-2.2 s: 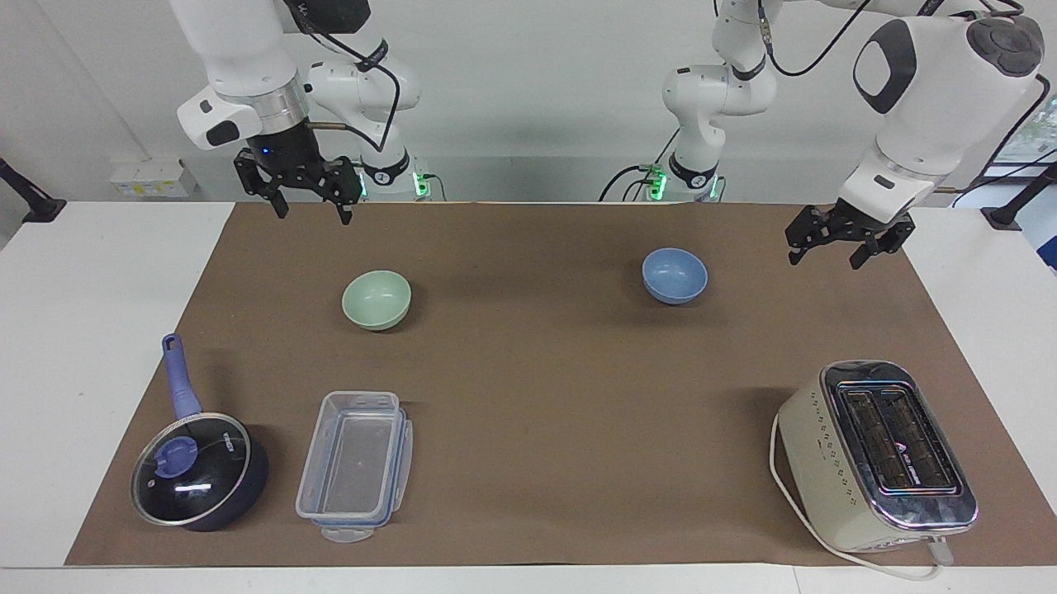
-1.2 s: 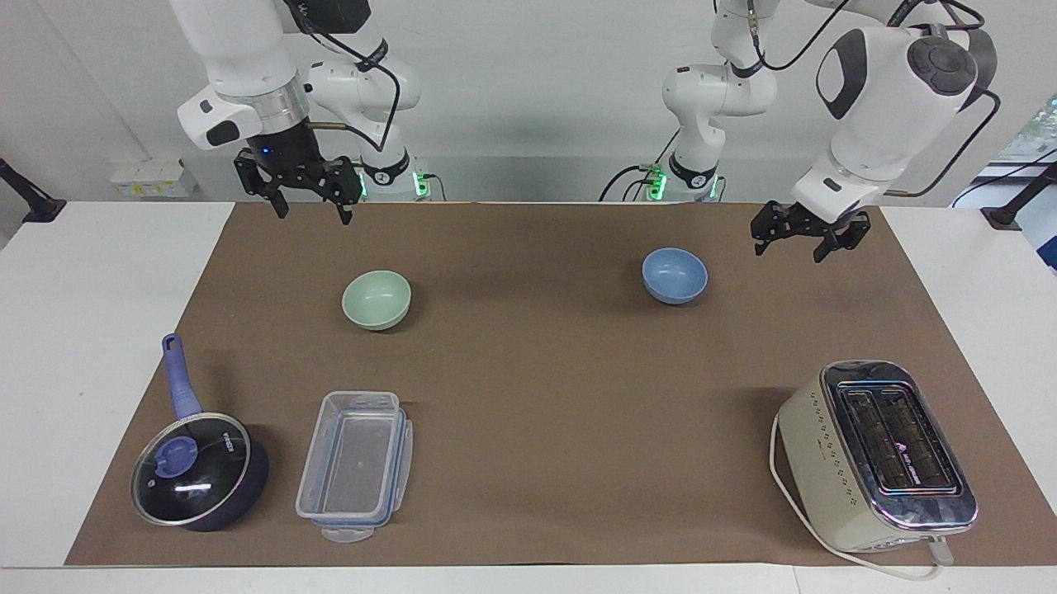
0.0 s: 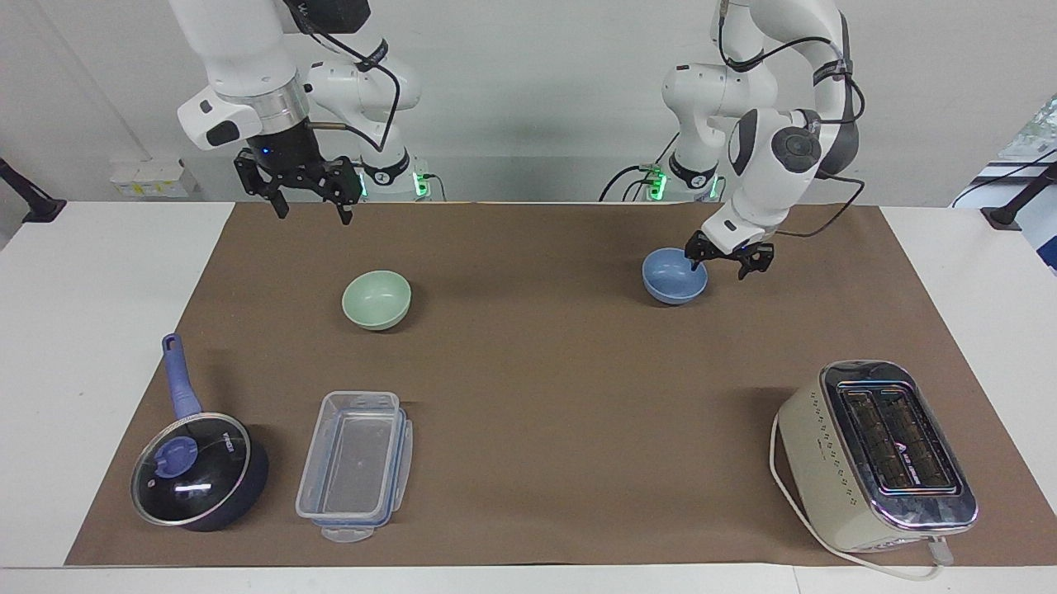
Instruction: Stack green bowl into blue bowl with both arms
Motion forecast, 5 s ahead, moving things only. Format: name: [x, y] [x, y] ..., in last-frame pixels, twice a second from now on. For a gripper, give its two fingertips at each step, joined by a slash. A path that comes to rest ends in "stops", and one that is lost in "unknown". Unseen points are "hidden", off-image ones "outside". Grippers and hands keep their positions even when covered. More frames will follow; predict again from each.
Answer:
blue bowl: [674, 276] [674, 276] [667, 273] [660, 267] [610, 254] [569, 253] [561, 267] stops
robot's left gripper: [694, 270]/[738, 277] [685, 277]/[722, 283] [691, 280]/[697, 280] [692, 275]/[694, 275] [635, 261]/[637, 261] [592, 256]/[593, 256] [585, 269]/[587, 269] [570, 268]/[603, 267] [602, 276]/[644, 278] [679, 276]/[726, 283] [750, 257]/[801, 261]
robot's right gripper: [287, 214]/[346, 221] [287, 214]/[346, 221] [286, 215]/[345, 221] [285, 215]/[344, 221] [285, 215]/[344, 221] [282, 215]/[340, 221] [282, 215]/[340, 221] [282, 215]/[340, 221] [272, 219]/[331, 225] [269, 259]/[323, 261] [310, 297]/[354, 295]

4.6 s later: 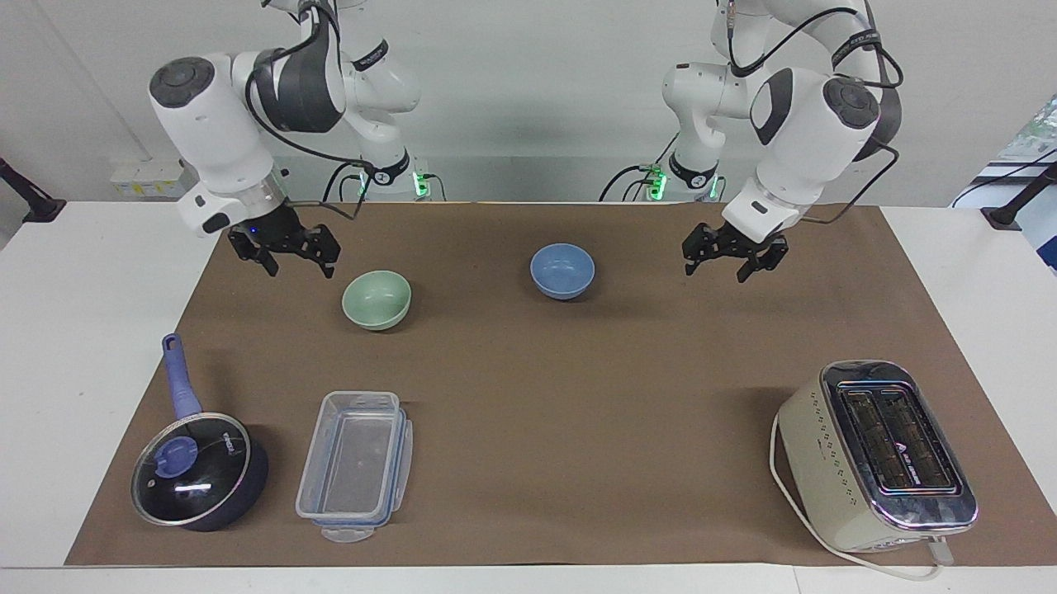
green bowl: [377, 300] [377, 300] [377, 300] [377, 300] [377, 300] [385, 294] [451, 269] [515, 245] [552, 240] [562, 253] [565, 255]
robot's left gripper: [688, 274]/[736, 280] [766, 254]/[817, 256] [793, 231]/[850, 233] stops
robot's right gripper: [277, 271]/[328, 273] [313, 299]/[357, 296] [323, 301]/[364, 297] [337, 305]/[373, 298] [350, 306]/[365, 304] [358, 302]/[360, 301] [412, 276]/[415, 276] [485, 252]/[487, 252] [526, 246]/[528, 245] [531, 260]/[534, 260] [533, 261]/[537, 261]

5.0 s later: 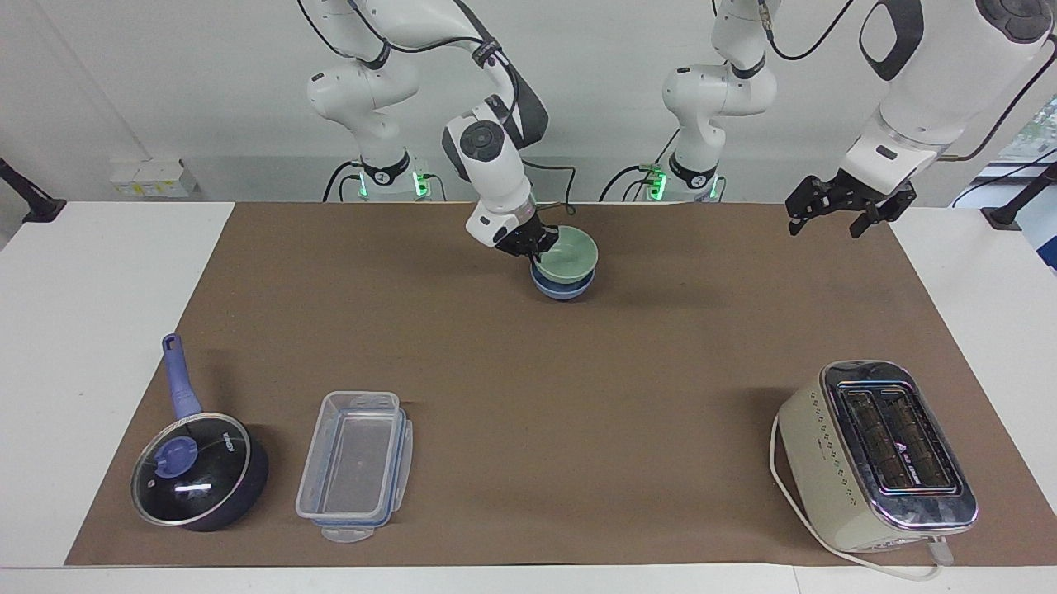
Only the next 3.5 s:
robot's right gripper: [534, 261]/[537, 261] [532, 261]/[539, 260] [525, 262]/[548, 258] [516, 257]/[550, 251] [444, 247]/[489, 241] [365, 224]/[418, 224] [299, 201]/[359, 207] [282, 202]/[342, 207]

